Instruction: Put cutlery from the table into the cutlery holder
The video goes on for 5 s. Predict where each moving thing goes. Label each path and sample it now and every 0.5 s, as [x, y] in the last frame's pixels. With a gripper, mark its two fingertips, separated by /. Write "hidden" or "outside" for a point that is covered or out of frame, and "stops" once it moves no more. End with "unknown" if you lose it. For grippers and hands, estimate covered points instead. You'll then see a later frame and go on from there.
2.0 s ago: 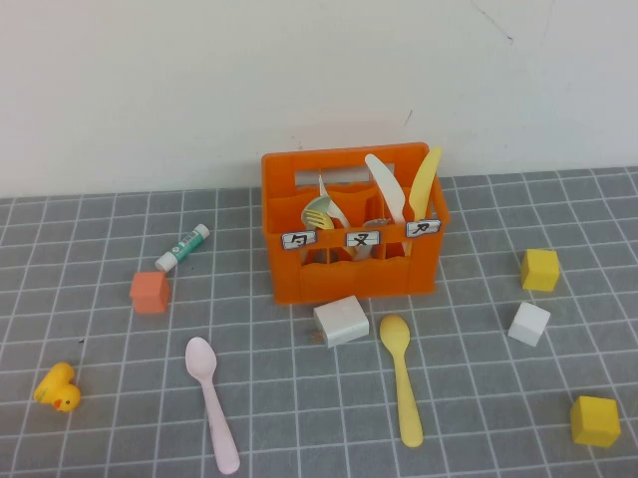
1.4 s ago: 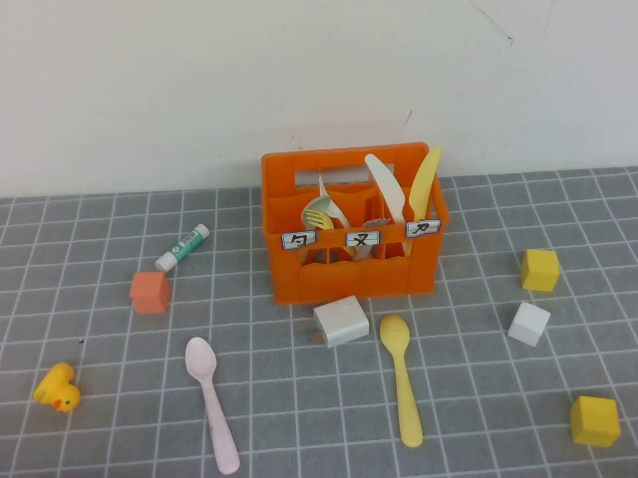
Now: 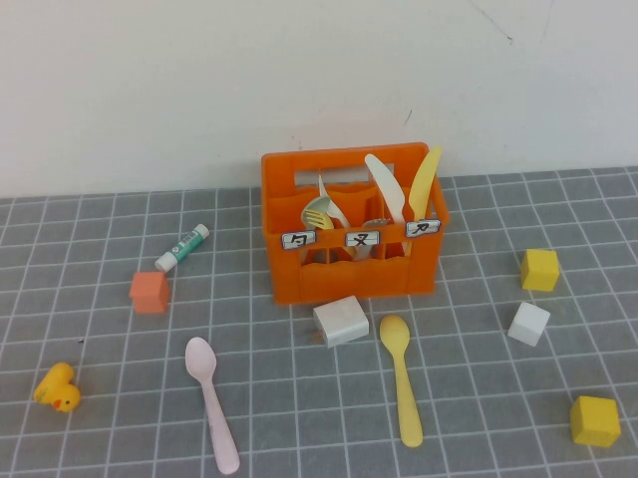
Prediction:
pink plastic spoon: [211, 403] [211, 403] [211, 403] [211, 403] [211, 403] [211, 403] [208, 404] [206, 405] [203, 406] [199, 406] [186, 363]
robot's left gripper: outside outside outside [98, 421]/[98, 421] [188, 378]/[188, 378] [184, 402]/[220, 397] [190, 391]/[231, 385] [179, 390]/[213, 388] [190, 396]/[210, 393] [188, 401]/[208, 398] [186, 388]/[196, 388]
robot's right gripper: outside outside outside outside [611, 409]/[612, 409] [588, 426]/[588, 426] stops

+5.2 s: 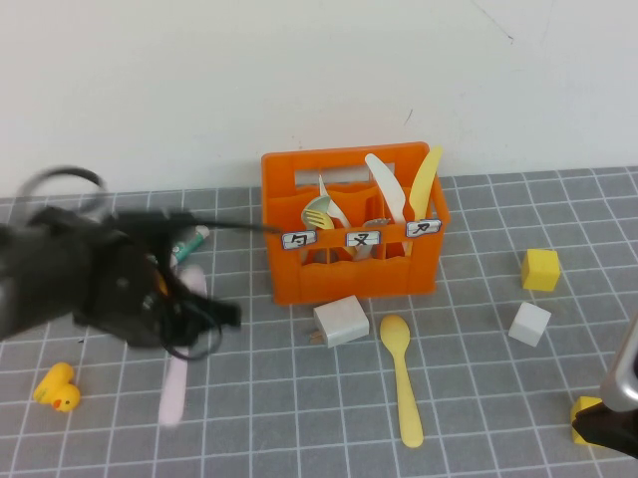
pink plastic spoon: [181, 346] [226, 230] [271, 114] [278, 166] [284, 219] stops
yellow plastic spoon: [402, 379] [402, 379] [402, 379] [402, 379] [402, 379] [402, 379] [402, 379] [402, 379] [402, 379] [407, 380] [420, 381]
robot's left gripper: [183, 333]/[193, 332] [226, 69]/[236, 68] [269, 110]/[278, 111] [290, 150]/[307, 156] [269, 98]/[286, 106] [72, 139]/[72, 140] outside [8, 373]/[8, 373] stops
robot's right gripper: [586, 430]/[586, 430] [586, 429]/[586, 429] [586, 429]/[586, 429] [586, 435]/[586, 435] [586, 436]/[586, 436] [588, 400]/[588, 400] [522, 325]/[522, 325] [410, 358]/[412, 356] [388, 357]/[414, 344] [395, 389]/[417, 367] [411, 387]/[433, 364]

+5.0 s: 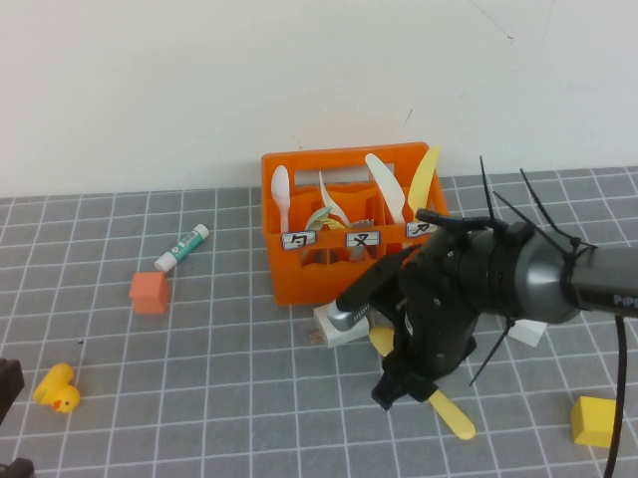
yellow plastic spoon: [420, 381] [420, 381] [420, 381] [395, 333] [355, 251] [314, 170] [303, 121] [291, 71] [282, 102] [275, 172] [293, 207]
white charger plug: [340, 323] [340, 323] [340, 323] [337, 323] [331, 325] [326, 326] stops
robot's right gripper: [411, 387]/[433, 364] [404, 386]/[425, 365] [402, 388]/[421, 365] [409, 380]/[415, 373] [396, 326]/[403, 319] [309, 164]/[318, 159] [326, 110]/[337, 106] [288, 64]/[298, 55] [262, 102]/[273, 96] [255, 165]/[264, 159] [259, 168]/[294, 150]

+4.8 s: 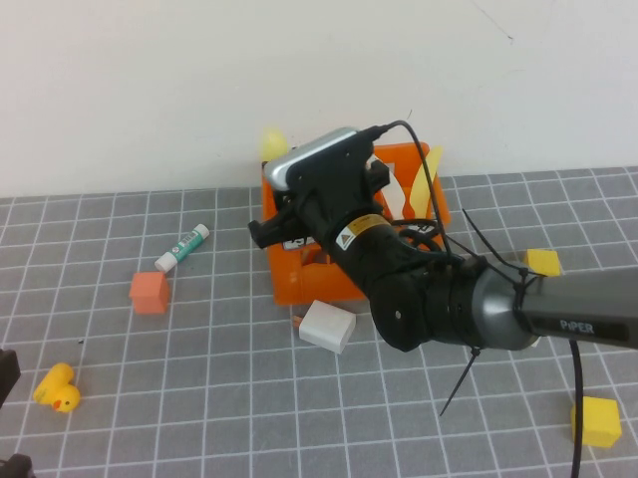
yellow plastic spoon: [289, 195] [299, 225] stops
robot's left gripper: [8, 363]/[9, 363] [8, 363]/[9, 363] [8, 361]/[8, 361] outside outside outside outside outside outside stops
robot's right gripper: [269, 166]/[295, 154] [224, 84]/[234, 74] [429, 11]/[429, 10] outside outside outside outside outside outside outside outside

